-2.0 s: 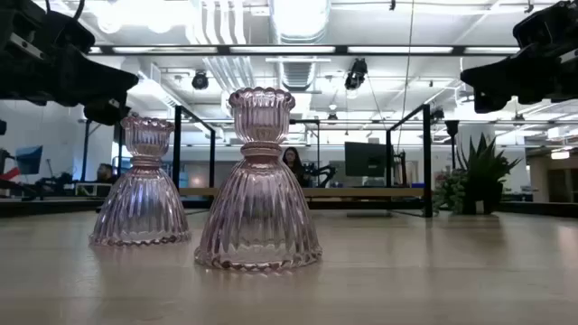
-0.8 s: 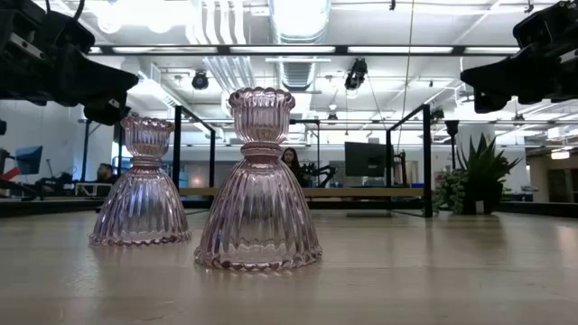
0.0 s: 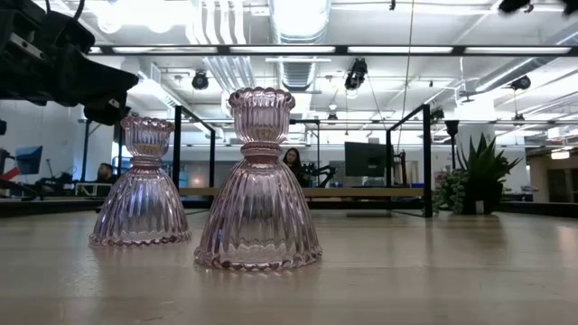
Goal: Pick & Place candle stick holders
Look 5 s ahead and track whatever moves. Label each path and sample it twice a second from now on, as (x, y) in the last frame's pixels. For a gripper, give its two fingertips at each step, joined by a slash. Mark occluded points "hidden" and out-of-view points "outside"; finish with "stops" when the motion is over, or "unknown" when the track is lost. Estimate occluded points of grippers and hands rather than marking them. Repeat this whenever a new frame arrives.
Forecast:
robot's right gripper: outside (440, 22)/(440, 22) (444, 35)/(444, 35) (468, 53)/(468, 53) (468, 61)/(468, 61) (473, 98)/(476, 98) (466, 124)/(484, 124) (461, 153)/(483, 152) (439, 145)/(456, 149) (439, 96)/(455, 97) (403, 66)/(412, 60)

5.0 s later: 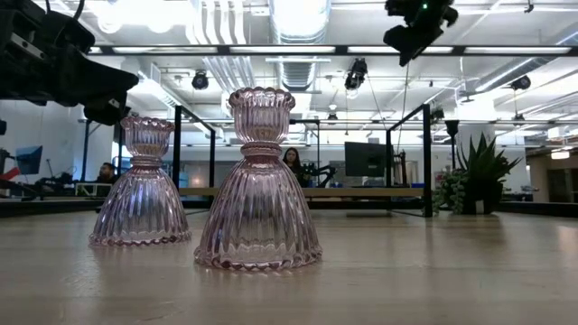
black metal candlestick holder: (453, 167) (453, 167) (453, 167) (453, 167) (446, 161) (412, 131) (377, 100) (351, 82) (358, 112) (363, 132) (362, 132)
robot's right gripper: (403, 66)/(412, 60) (427, 88)/(434, 88) (446, 112)/(453, 111) (444, 126)/(449, 125) (452, 133)/(453, 133) (441, 81)/(441, 81) (396, 14)/(396, 14) (366, 47)/(366, 47) (365, 78)/(365, 78) (373, 96)/(373, 96) (371, 94)/(371, 94)

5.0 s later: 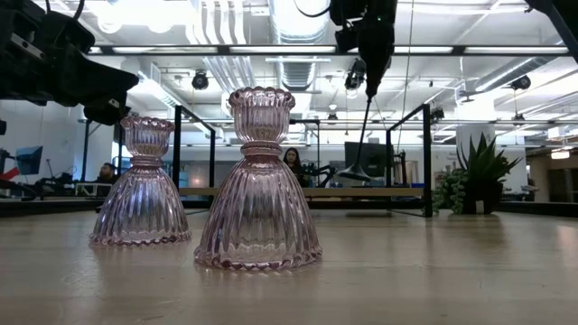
robot's right gripper: (371, 94)/(371, 94) (370, 93)/(370, 93) (373, 98)/(373, 98) (373, 97)/(374, 99) (363, 96)/(364, 100) (360, 92)/(361, 98) (353, 75)/(354, 82) (351, 13)/(350, 27) outside outside (470, 27)/(470, 27)

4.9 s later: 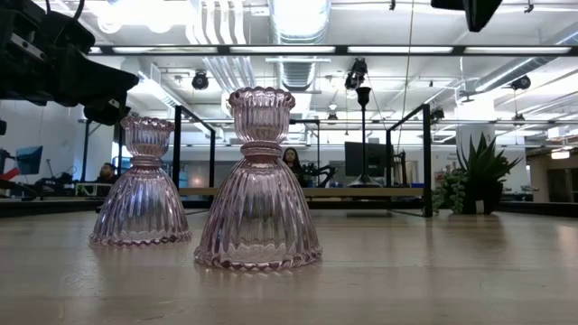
robot's left gripper: (132, 96)/(131, 95) (132, 97)/(131, 97) (134, 84)/(133, 83) (135, 81)/(135, 81) (129, 51)/(129, 51) (137, 64)/(136, 68) (116, 92)/(127, 93) (116, 129)/(129, 129) (113, 137)/(126, 137) (116, 138)/(129, 139) (120, 149)/(123, 150)
robot's right gripper: (478, 29)/(477, 31) (460, 51)/(460, 51) (465, 78)/(465, 78) (461, 79)/(461, 79) (448, 72)/(448, 72) stops

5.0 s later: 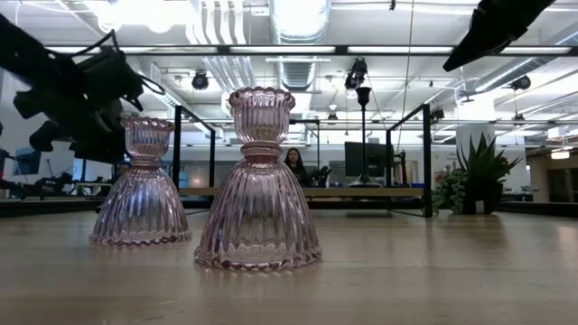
black metal candlestick holder: (116, 160) (151, 118) (197, 20) (254, 43) (260, 73) (266, 102) hidden hidden hidden hidden hidden
wooden shelf with black metal frame: (303, 161) (303, 161) (303, 161) (303, 161) (303, 161) (303, 161) (301, 161) (300, 161) (297, 161) (294, 161) (291, 161)
robot's left gripper: (120, 149)/(123, 150) (157, 115)/(157, 115) (210, 15)/(210, 15) (264, 45)/(264, 45) (262, 81)/(262, 81) (269, 108)/(269, 108) (271, 129)/(271, 129) (259, 137)/(259, 137) (250, 136)/(250, 136) (251, 130)/(251, 130) (250, 130)/(253, 130)
robot's right gripper: (445, 70)/(445, 70) (445, 71)/(445, 71) (445, 70)/(445, 70) (444, 70)/(444, 70) (445, 85)/(445, 85) stops

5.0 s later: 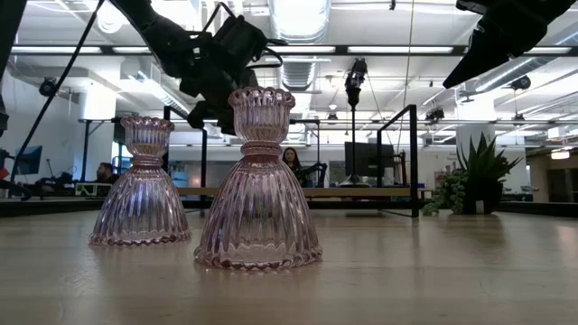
robot's left gripper: (250, 130)/(253, 130) (253, 118)/(256, 119) (250, 113)/(254, 114) (248, 112)/(256, 114) (243, 109)/(255, 116) (235, 106)/(248, 113) (238, 102)/(250, 109) (236, 90)/(248, 98) stops

